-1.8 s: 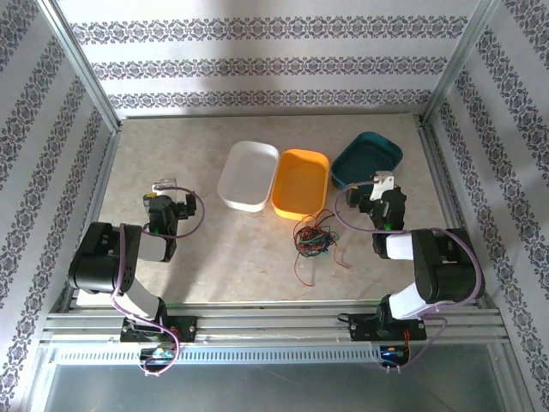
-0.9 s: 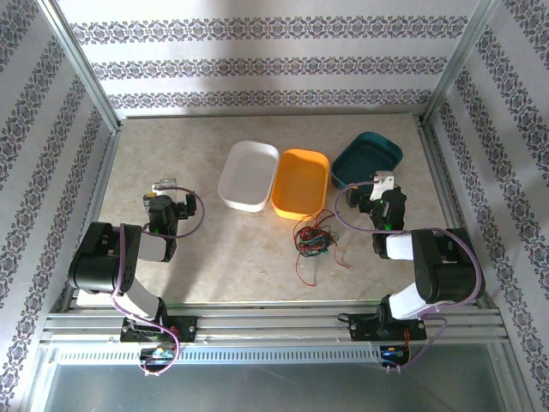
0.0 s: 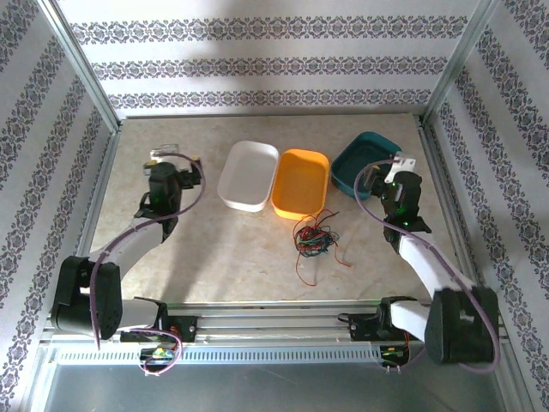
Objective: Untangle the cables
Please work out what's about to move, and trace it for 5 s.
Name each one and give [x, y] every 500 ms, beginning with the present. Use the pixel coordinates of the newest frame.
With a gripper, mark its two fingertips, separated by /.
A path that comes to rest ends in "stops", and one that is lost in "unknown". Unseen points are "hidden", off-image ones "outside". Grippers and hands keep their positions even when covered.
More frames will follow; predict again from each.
red cable: [320, 240] [320, 240] [320, 240] [320, 240] [320, 239] [324, 232] [335, 210] [346, 187] [354, 169] [360, 152] [358, 155]
red cable: [309, 245] [309, 245] [309, 244] [308, 243] [308, 242] [307, 241] [308, 239] [309, 238] stops
robot's left gripper: [159, 162]/[191, 159] [278, 196]/[300, 213] [295, 215]/[311, 235] [301, 223]/[314, 244] [302, 228]/[312, 243] [299, 228]/[310, 243] [297, 228]/[307, 243] [293, 229]/[304, 243] [293, 229]/[304, 242] [289, 228]/[300, 241] [285, 228]/[297, 241]
robot's right gripper: [373, 167]/[392, 171] [322, 214]/[339, 215] [332, 234]/[341, 236] [334, 241]/[340, 244] [327, 244]/[333, 247] [326, 248]/[329, 249] [332, 222]/[332, 222] [353, 177]/[353, 177] [386, 122]/[387, 123] [387, 114]/[387, 114] [371, 144]/[371, 144]

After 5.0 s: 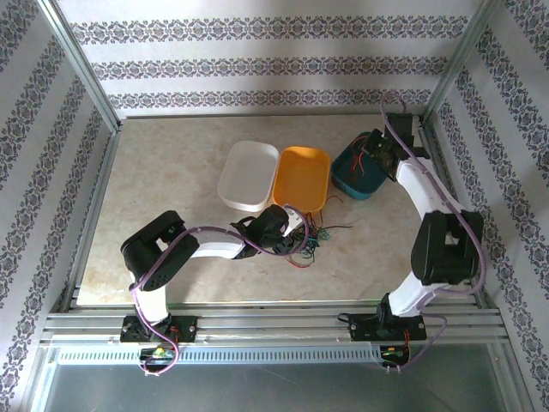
red cable: [358, 155] [355, 170] hidden hidden hidden [357, 170] stops
red cable: [309, 233] [309, 233] [309, 233] [309, 234] [309, 234] [309, 234] [321, 215] [338, 193] [351, 173] [365, 142] [388, 100]
robot's right gripper: [371, 144]/[371, 145] [364, 163]/[372, 171] [347, 166]/[358, 174] [317, 217]/[325, 220] [319, 220]/[327, 224] [326, 219]/[326, 219] [352, 193]/[352, 193] [401, 156]/[401, 156] [407, 124]/[407, 124] [422, 87]/[422, 87] [434, 56]/[434, 57]

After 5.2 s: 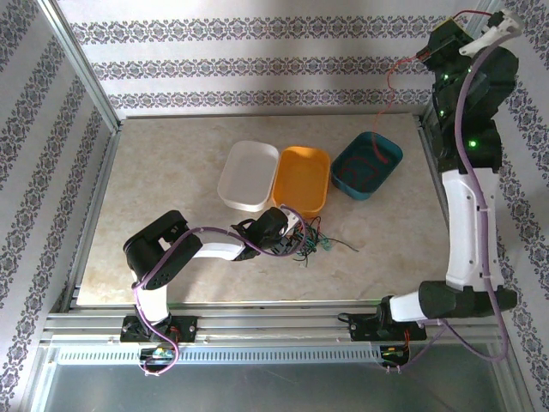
red cable: [397, 82] [383, 98] [368, 114] [357, 132] [359, 157] [360, 168] [362, 168] hidden [364, 167] stops
robot's left gripper: [278, 227]/[293, 240] [278, 226]/[293, 240] [278, 226]/[293, 240] [278, 226]/[293, 240] [278, 226]/[293, 240] [278, 226]/[293, 240] [278, 226]/[293, 240] [276, 226]/[291, 240] [274, 225]/[290, 239] [269, 219]/[290, 240] [293, 207]/[308, 224]
robot's right gripper: [447, 23]/[447, 23] [409, 49]/[409, 49] [375, 59]/[375, 59] [359, 111]/[359, 111] [363, 139]/[363, 139] [359, 156]/[359, 156] [353, 156]/[365, 163] [332, 175]/[345, 179] [306, 213]/[318, 214] [312, 226]/[324, 227] [318, 235]/[329, 237]

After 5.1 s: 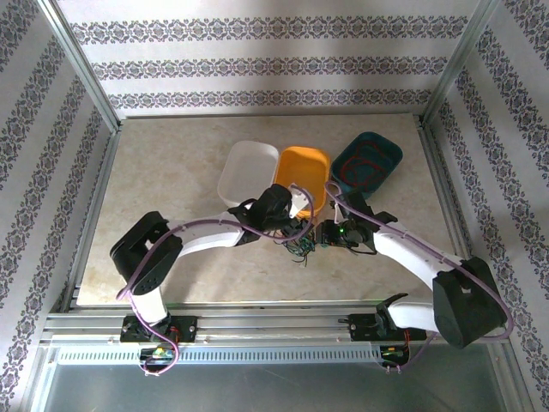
orange bin: [301, 180] [301, 180] [301, 180] [301, 180] [301, 180] [301, 180] [302, 179] [302, 176] [304, 169] stops
red cable: [298, 223] [298, 220] [298, 216] [300, 213] [304, 207] [310, 198] [322, 190] [346, 179] [396, 176] [382, 167] [365, 155]
black cable: [299, 235] [302, 231] [304, 227] [305, 226] [306, 225] [308, 224] [310, 222] [309, 221] [306, 219] [303, 219] [302, 219]
green and black cable bundle: [303, 240] [304, 235] [305, 229] [305, 227] [306, 227] [308, 227] [309, 226] [307, 225] [305, 225] [301, 226] [300, 226]
robot's left gripper: [295, 207]/[309, 223] [311, 212]/[311, 212] [311, 182]/[311, 182] [308, 181]/[308, 181] [304, 186]/[304, 186] [289, 205]/[305, 220] [297, 218]/[298, 218] [294, 218]/[294, 218] [289, 221]/[289, 221] [286, 221]/[286, 221] [284, 221]/[284, 221]
robot's right gripper: [318, 236]/[329, 238] [320, 239]/[331, 241] [324, 241]/[334, 243] [324, 211]/[334, 211] [303, 198]/[303, 198] [319, 188]/[319, 188] [331, 177]/[332, 177] [370, 149]/[370, 149] [420, 132]/[420, 132] [406, 113]/[406, 113] [380, 106]/[380, 106]

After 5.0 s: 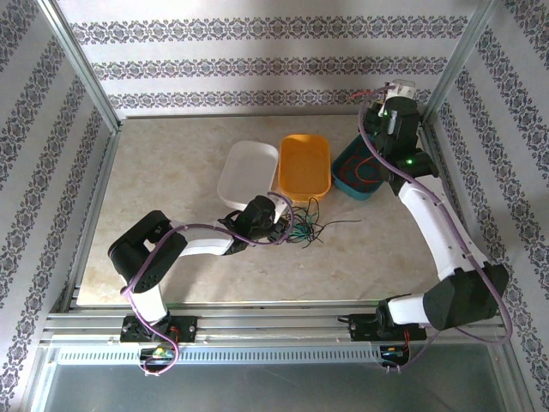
red cable: [365, 154] [362, 163] [361, 163] [361, 161] [360, 160] [359, 163] [358, 165] [358, 167] [359, 167] [359, 167] hidden
robot's right gripper: [380, 105]/[380, 105] [365, 145]/[365, 145] [362, 165]/[362, 165] [363, 162]/[368, 167] [366, 166]/[371, 172] [365, 169]/[371, 175] [363, 162]/[374, 173] [362, 151]/[375, 163] [309, 205]/[321, 209] [305, 206]/[310, 208] [309, 203]/[309, 203]

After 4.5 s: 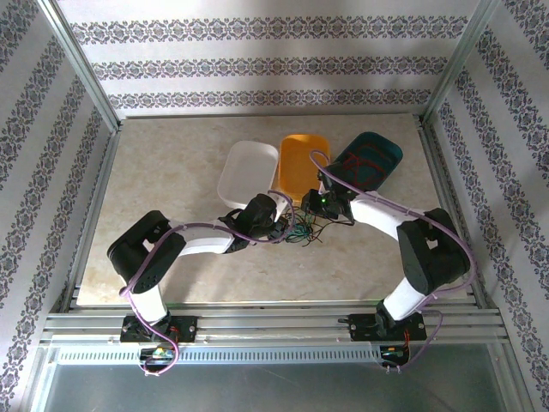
black cable: [301, 220] [305, 212] [309, 204] [330, 182] [366, 125] [347, 117] [323, 134] [312, 159] [309, 165] [305, 172] [304, 174]
robot's left gripper: [284, 220]/[284, 220] [280, 220]/[280, 220] [280, 221]/[280, 221] [276, 226]/[276, 226] stops
robot's right gripper: [304, 206]/[311, 208] [310, 204]/[310, 204] [320, 163]/[320, 163] [370, 121]/[370, 121] [411, 58]/[411, 58] [393, 6]/[393, 6] [349, 69]/[349, 69] [303, 136]/[303, 136] [296, 159]/[302, 162] [312, 140]/[326, 143] [313, 212]/[325, 214]

